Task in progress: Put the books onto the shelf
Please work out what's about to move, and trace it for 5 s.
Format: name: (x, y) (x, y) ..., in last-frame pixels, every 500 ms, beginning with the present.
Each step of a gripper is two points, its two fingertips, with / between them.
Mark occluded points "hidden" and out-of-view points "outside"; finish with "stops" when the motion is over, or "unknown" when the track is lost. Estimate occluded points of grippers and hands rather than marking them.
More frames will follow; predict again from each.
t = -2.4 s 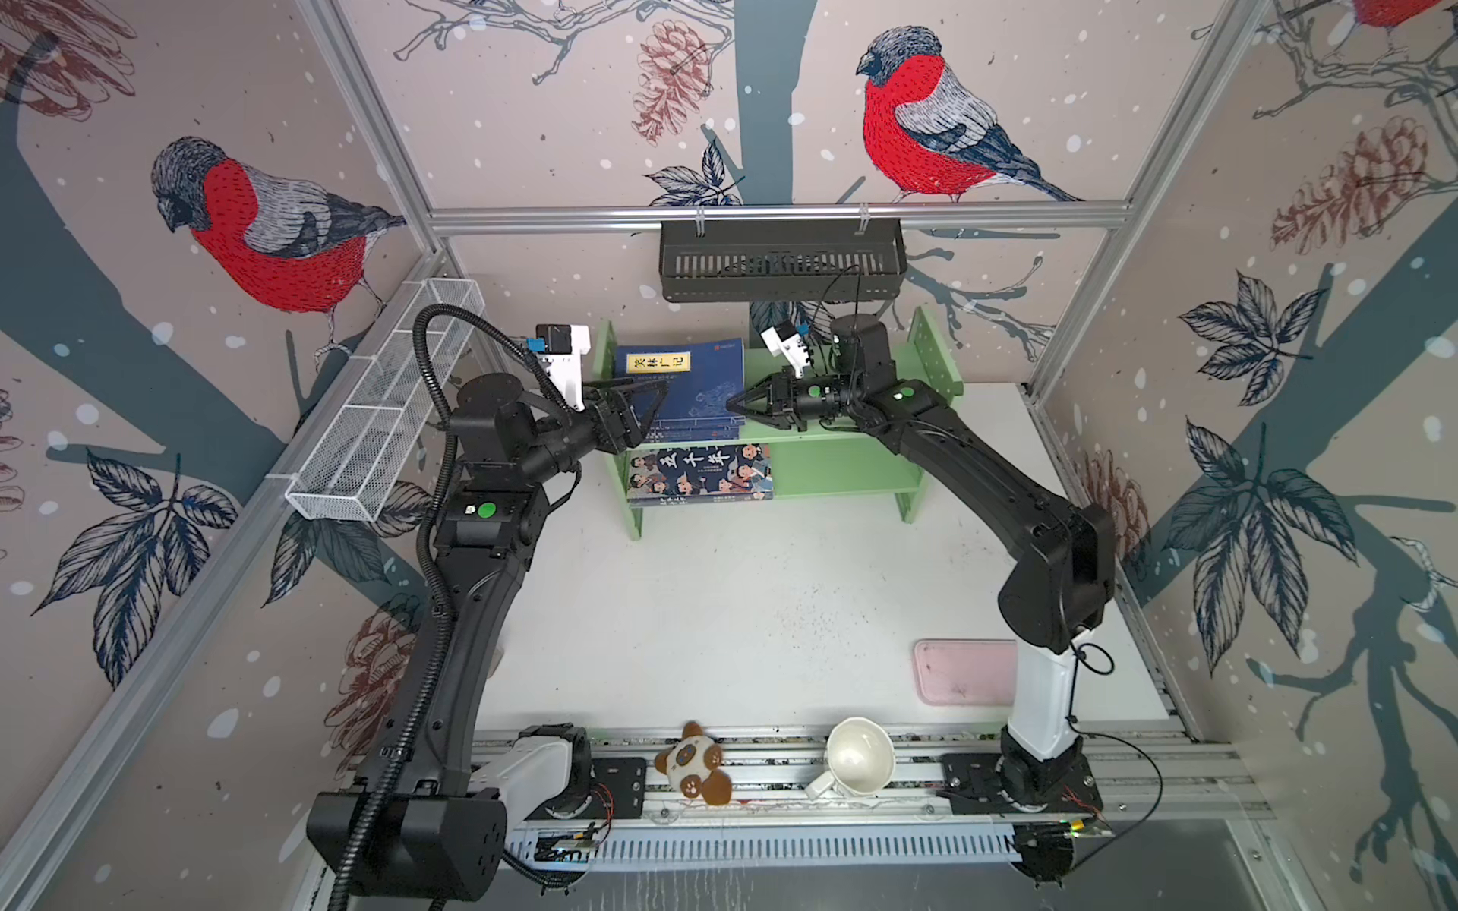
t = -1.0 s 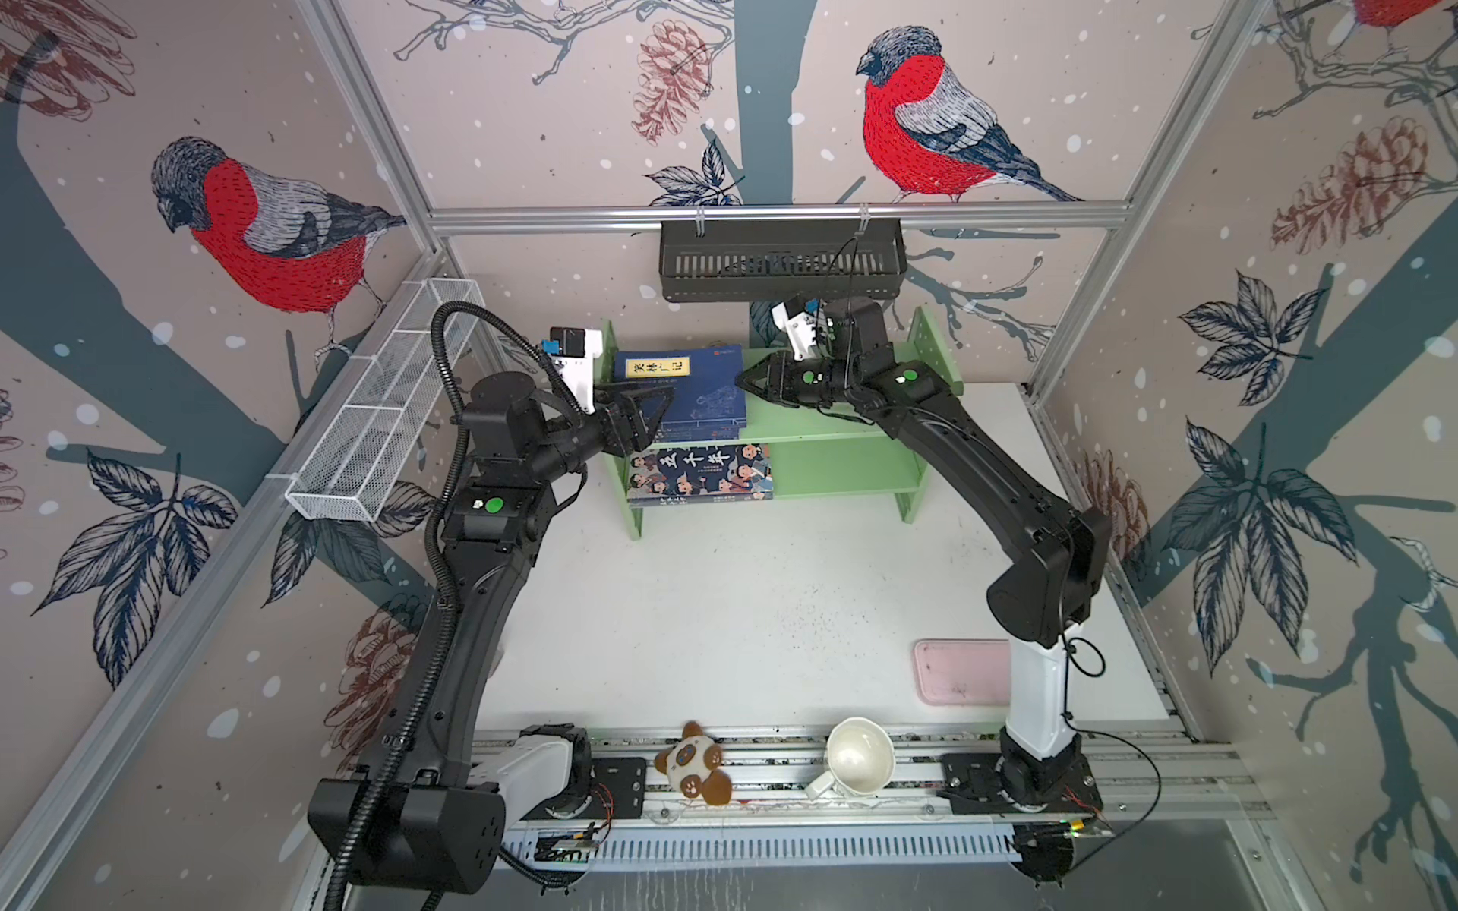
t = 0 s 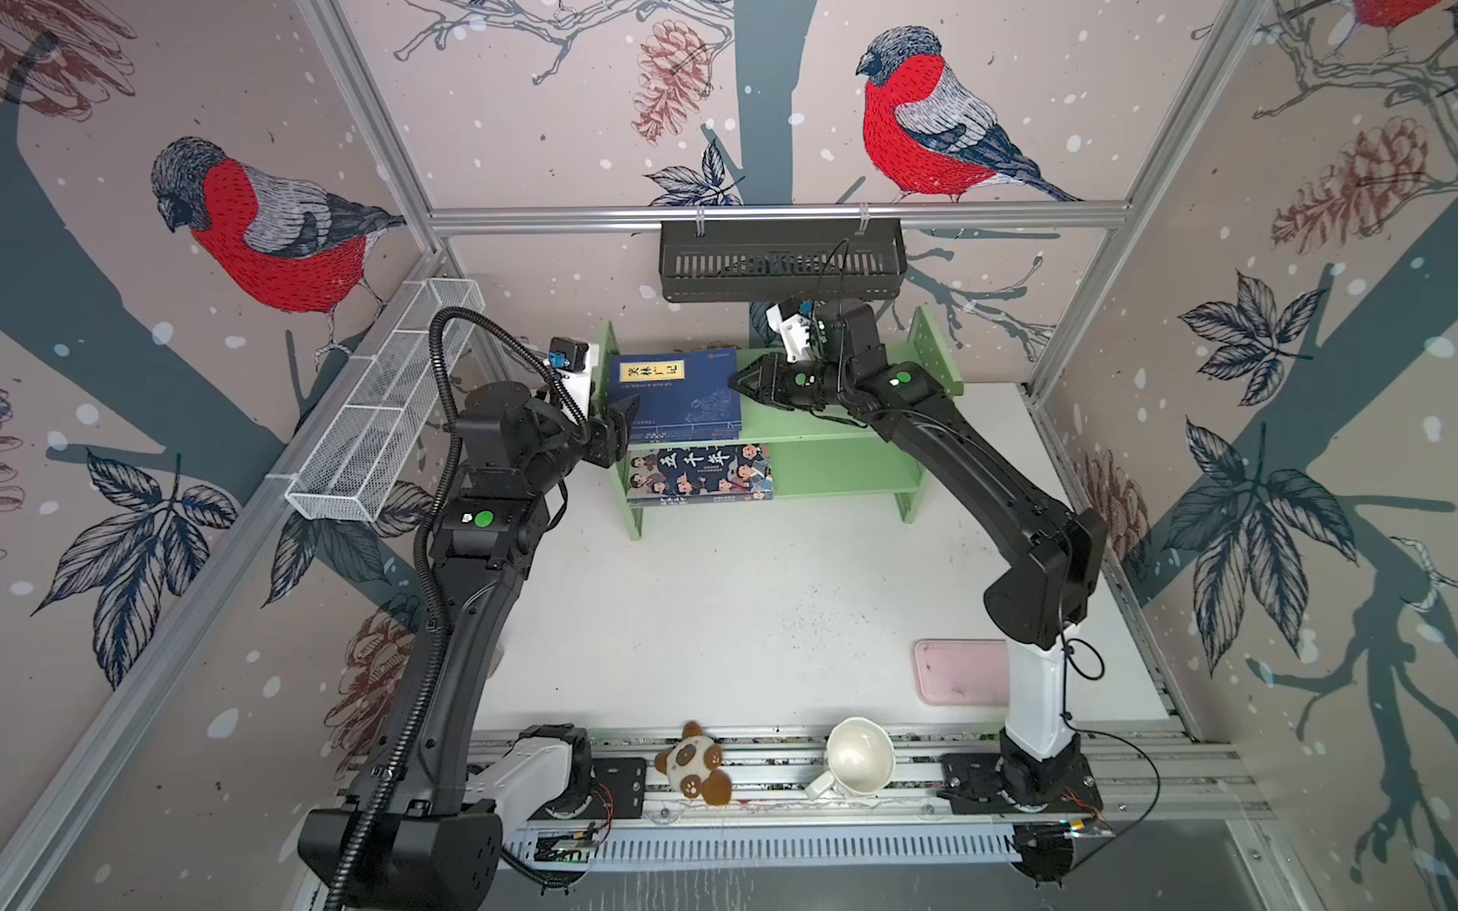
robot's left gripper: (597, 385)/(639, 399) (592, 405)/(632, 422) (558, 378)/(610, 396) (559, 442)/(611, 459) (562, 439)/(613, 454) (564, 437)/(614, 451) (559, 429)/(609, 440) (560, 427)/(610, 436) (557, 429)/(608, 439) (560, 442)/(610, 451) (565, 444)/(614, 452)
robot's right gripper: (732, 379)/(741, 383) (745, 371)/(755, 375) (752, 376)/(762, 379) (746, 389)/(754, 390) (752, 399)/(761, 401) (753, 400)/(761, 402) (751, 402)/(760, 403) (750, 403)/(759, 404) (744, 405)/(752, 406) stops

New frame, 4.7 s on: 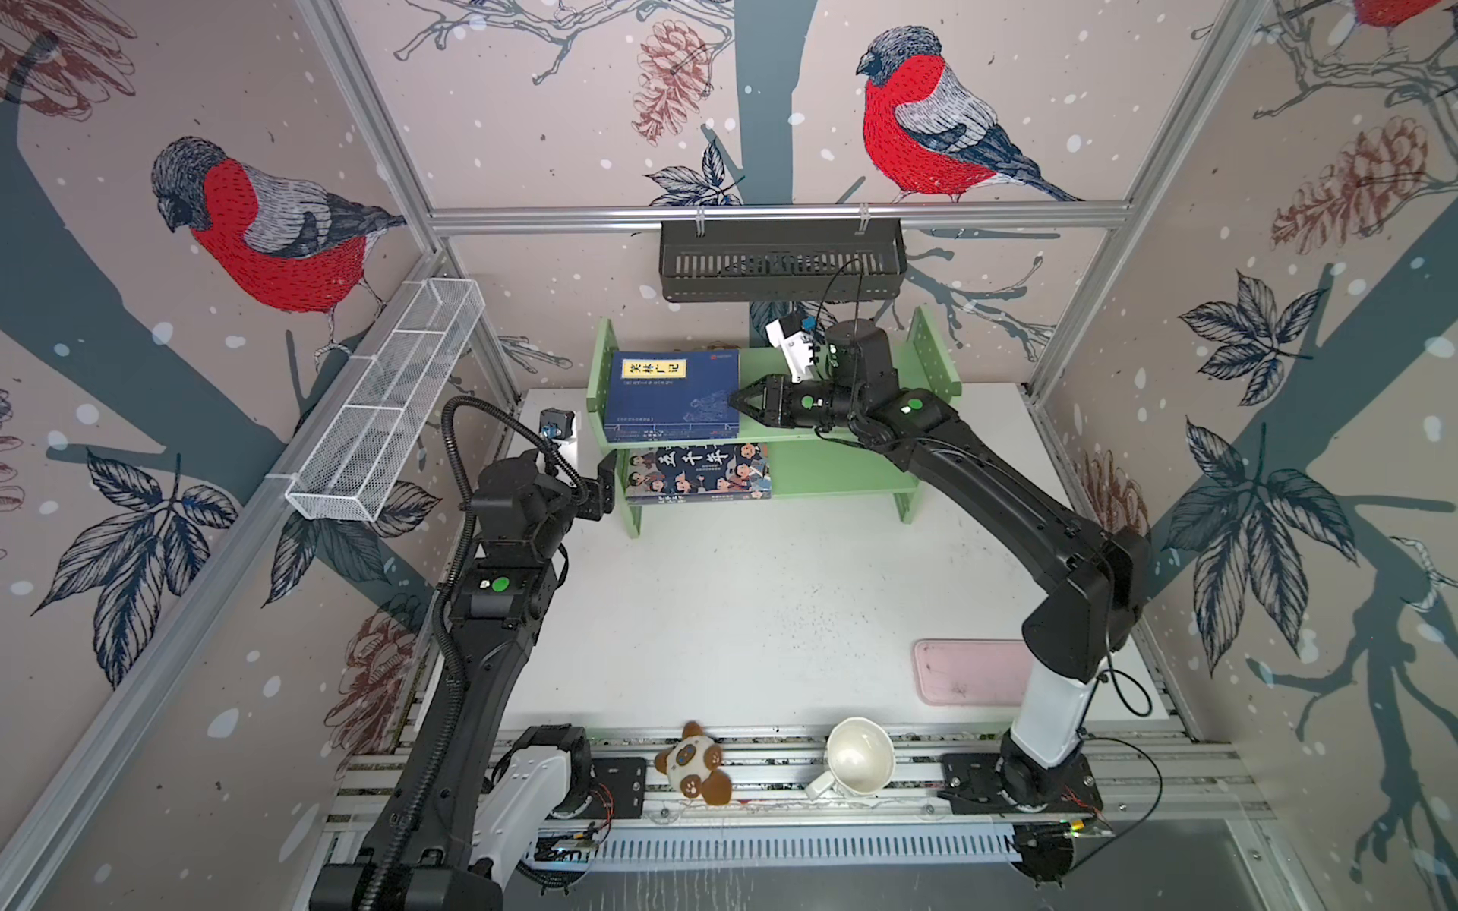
robot's left gripper: (565, 444)/(613, 452) (567, 444)/(616, 452) (569, 443)/(617, 453) (568, 442)/(617, 451) (568, 448)/(617, 456) (577, 495)/(623, 504) (586, 524)/(629, 536) (583, 513)/(627, 524) (585, 508)/(628, 518) stops
robot's right gripper: (731, 398)/(738, 399) (736, 404)/(743, 405) (732, 406)/(738, 407) (731, 402)/(736, 403) (747, 402)/(757, 403) (792, 496)/(800, 493) (795, 551)/(805, 550) (784, 527)/(794, 528) (775, 513)/(784, 514) (765, 503)/(773, 505) (761, 496)/(768, 498)

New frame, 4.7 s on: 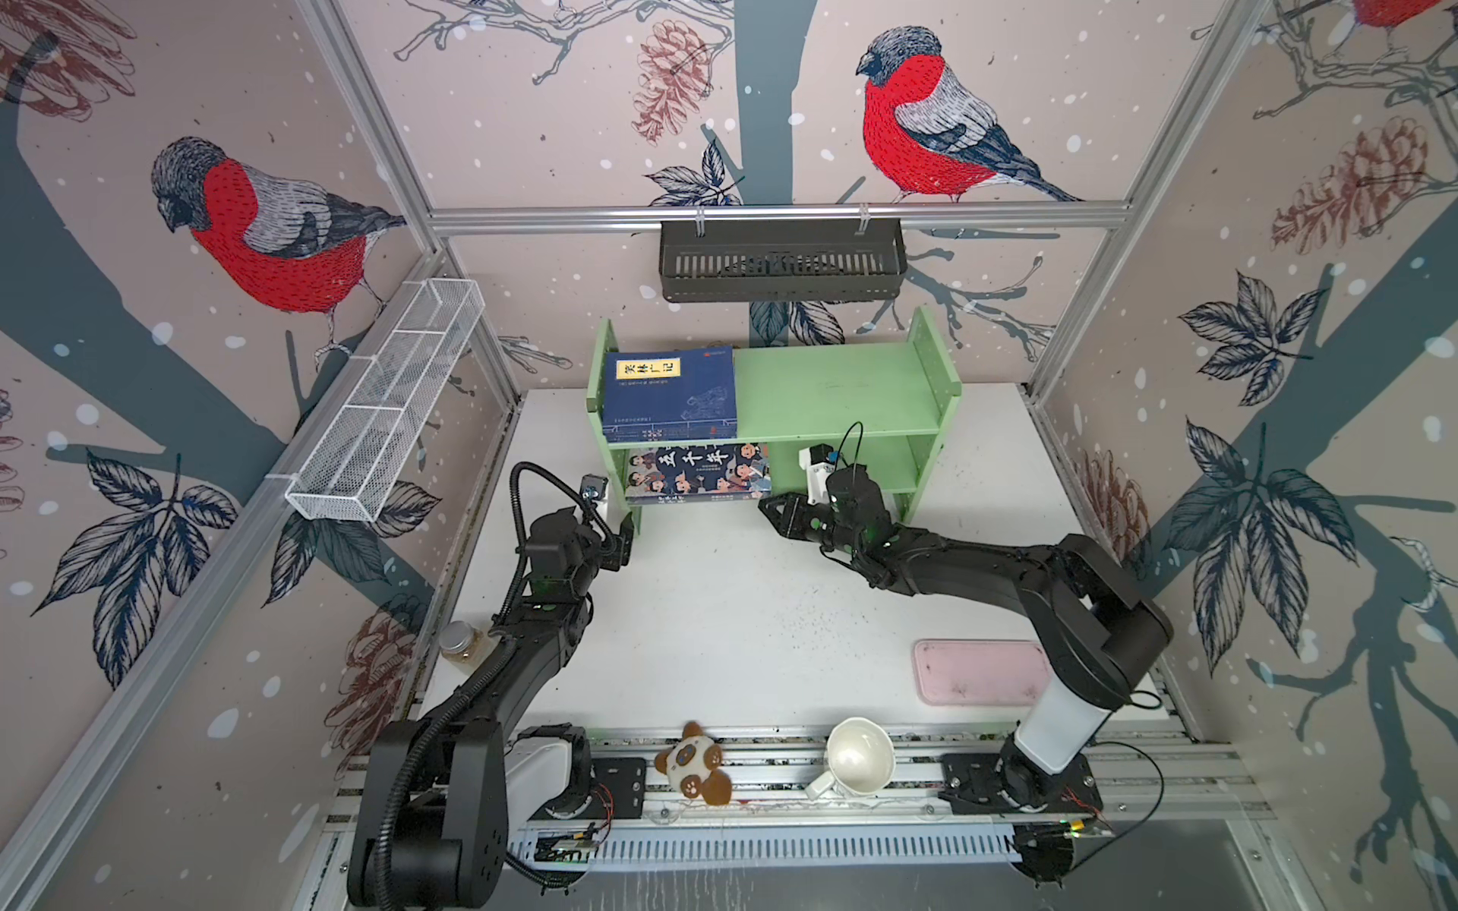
robot's left gripper: (588, 505)/(629, 514) (588, 502)/(630, 511) (586, 498)/(628, 506) (586, 496)/(628, 503) (585, 499)/(627, 506) (583, 504)/(628, 516) (562, 477)/(618, 488) (522, 474)/(585, 467) (499, 521)/(555, 504) (545, 542)/(596, 537) (567, 533)/(618, 534)
robot's right gripper: (762, 498)/(769, 500) (760, 496)/(767, 498) (759, 496)/(765, 498) (756, 495)/(763, 497) (755, 496)/(763, 498) (764, 526)/(777, 528) (869, 495)/(903, 497) (1030, 437)/(1080, 473) (1044, 475)/(1096, 513) (998, 499)/(1054, 525) (999, 515)/(1055, 538)

